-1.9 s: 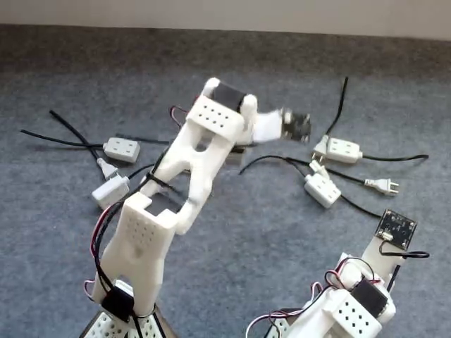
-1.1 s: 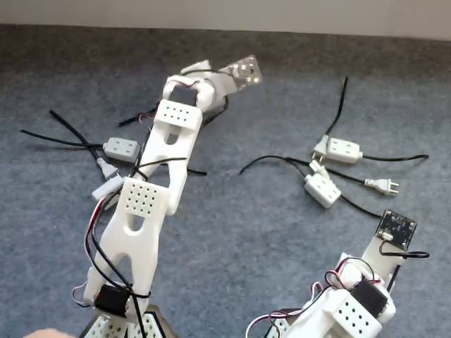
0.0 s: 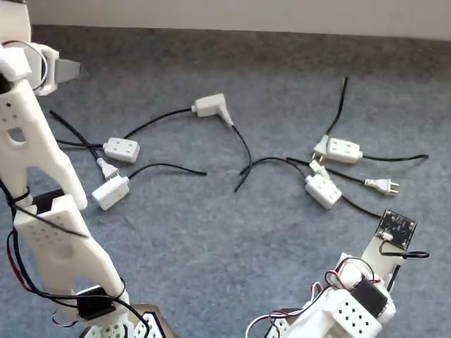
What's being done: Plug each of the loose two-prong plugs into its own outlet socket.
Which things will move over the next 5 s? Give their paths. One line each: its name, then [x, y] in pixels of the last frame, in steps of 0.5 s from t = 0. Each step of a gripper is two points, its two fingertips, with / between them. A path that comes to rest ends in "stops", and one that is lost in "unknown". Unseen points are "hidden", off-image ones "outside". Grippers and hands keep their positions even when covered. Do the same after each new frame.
white outlet socket with black cord: [122, 149] [122, 149] [122, 149] [122, 149] hidden [185, 162] [189, 190] [190, 201] stops
left gripper: [46, 46]/[79, 69] [72, 110]/[86, 139] [113, 133]/[124, 165] [122, 133]/[132, 160] [126, 121]/[139, 142] [173, 159]/[197, 165] [177, 179]/[216, 188] [177, 186]/[221, 195] [174, 185]/[217, 191] [171, 184]/[214, 188] [171, 184]/[214, 188]
right gripper: [376, 258]/[383, 262] [376, 258]/[383, 262] [376, 258]/[383, 262] [376, 258]/[383, 262] [376, 258]/[383, 262] [376, 258]/[383, 262] [376, 258]/[383, 262] [374, 239]/[386, 248] [372, 209]/[391, 223] [373, 183]/[394, 203] [387, 171]/[393, 194]

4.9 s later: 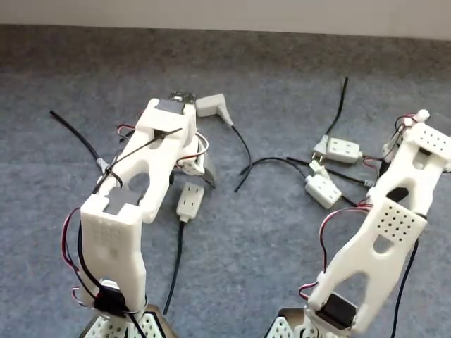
white two-prong plug with black cord: [381, 186] hidden hidden [329, 74] [272, 194] [279, 188] [286, 181] [284, 175] hidden hidden hidden
white two-prong plug with black cord: [321, 147] [323, 142] [323, 132] [323, 132] [323, 132] [323, 132] [323, 132] [323, 132] hidden hidden hidden
left gripper: [171, 184]/[214, 188] [171, 184]/[214, 188] [171, 184]/[214, 188] [174, 183]/[217, 187] [180, 171]/[224, 175] [208, 141]/[253, 152] [236, 111]/[281, 130] [249, 104]/[292, 136] [254, 101]/[296, 142] [253, 97]/[294, 135] [248, 99]/[286, 127]
right gripper: [384, 176]/[390, 200] [398, 151]/[407, 170] [409, 77]/[425, 96] [309, 65]/[347, 66] [253, 196]/[279, 172] [265, 182]/[291, 165] [278, 169]/[302, 159] [278, 166]/[302, 157] [283, 155]/[308, 146] [283, 161]/[309, 149] [272, 184]/[299, 168]

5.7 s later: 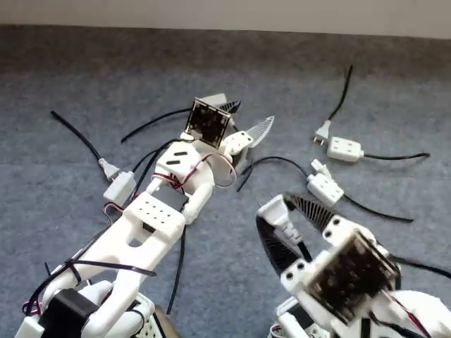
white two-prong plug with black cord: [279, 218] [275, 219] [287, 199] [312, 162] [274, 174] [252, 230] [262, 215] [299, 183] [315, 146] hidden hidden
left gripper: [240, 101]/[274, 116] [240, 97]/[274, 111] [236, 87]/[272, 103] [238, 94]/[272, 109] [234, 94]/[265, 106] [226, 91]/[257, 102] [223, 85]/[258, 97] [234, 95]/[268, 108] [238, 98]/[270, 111] [232, 93]/[264, 105] [217, 83]/[250, 93]
right gripper: [257, 217]/[285, 194] [254, 220]/[280, 197] [271, 201]/[298, 184] [296, 161]/[326, 149] [259, 177]/[285, 163] [239, 237]/[261, 216] [250, 220]/[273, 206] [283, 182]/[311, 170] [302, 130]/[333, 125] [312, 112]/[337, 109] [298, 121]/[320, 118]

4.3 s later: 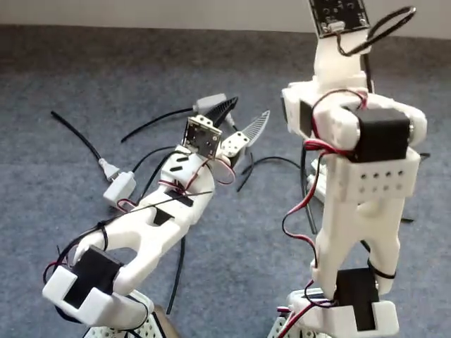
left gripper: [237, 98]/[269, 111] [224, 87]/[257, 97] [206, 77]/[240, 86] [196, 71]/[230, 80] [198, 70]/[231, 80] [202, 71]/[235, 81] [177, 58]/[195, 61] [183, 62]/[195, 63] [215, 79]/[229, 86] [217, 89]/[233, 98] [175, 89]/[191, 93]
right gripper: [311, 109]/[338, 106] [314, 116]/[336, 115] [275, 129]/[297, 124] [242, 139]/[264, 130] [226, 145]/[247, 133] [228, 145]/[249, 133] [243, 142]/[264, 131] [251, 143]/[272, 132] [253, 145]/[274, 134] [258, 143]/[279, 134] [269, 136]/[290, 131]

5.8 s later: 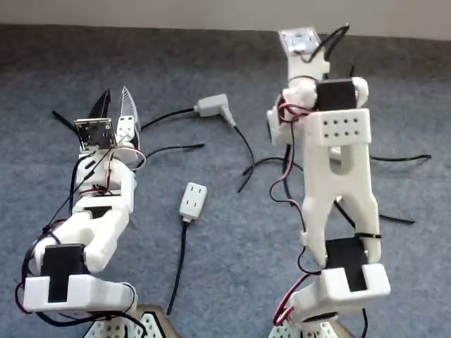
white outlet socket with black cord: [192, 201] [192, 201] [192, 201] [192, 201] [192, 201] [192, 201] [192, 201] [192, 201] [193, 200] [200, 208] [216, 219]
left gripper: [109, 89]/[124, 86] [95, 90]/[110, 87] [87, 92]/[101, 87] stops
right gripper: [288, 125]/[308, 125] [236, 140]/[256, 143] [201, 154]/[219, 160] [189, 168]/[206, 176] [183, 178]/[200, 186] [184, 182]/[202, 189] [184, 182]/[202, 190] [185, 183]/[203, 191] [187, 184]/[205, 192] [193, 192]/[211, 199] [205, 205]/[225, 209]

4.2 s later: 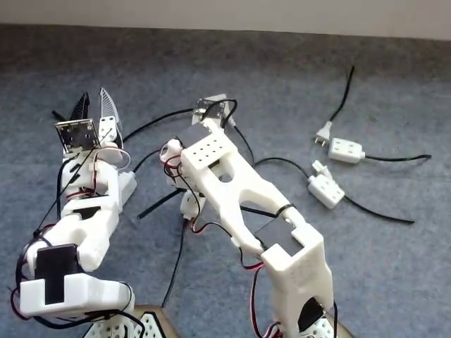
white outlet socket with black cord: [193, 200] [205, 213] [229, 222] [245, 231] [247, 234] stops
right gripper: [188, 184]/[206, 193] [196, 197]/[214, 204] [219, 210]/[238, 210] [236, 223]/[255, 217] [237, 229]/[257, 220] [239, 229]/[258, 221] [239, 224]/[258, 217] [237, 222]/[256, 215] stops

